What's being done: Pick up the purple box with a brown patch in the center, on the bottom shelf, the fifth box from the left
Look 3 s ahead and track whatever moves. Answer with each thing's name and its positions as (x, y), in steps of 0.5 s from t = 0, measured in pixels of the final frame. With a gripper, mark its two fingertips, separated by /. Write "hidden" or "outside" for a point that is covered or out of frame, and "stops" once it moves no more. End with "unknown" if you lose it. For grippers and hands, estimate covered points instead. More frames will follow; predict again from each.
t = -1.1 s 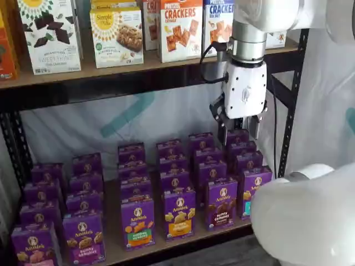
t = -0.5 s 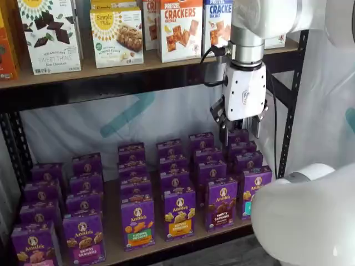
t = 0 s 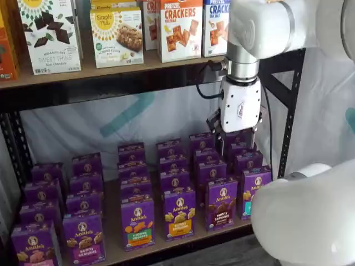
white gripper with black fingers: (221, 156)/(252, 149) (218, 169)/(247, 162) (214, 180)/(242, 174) (211, 188)/(239, 182) (208, 196)/(235, 191) (207, 202)/(232, 197) (207, 204)/(231, 200)

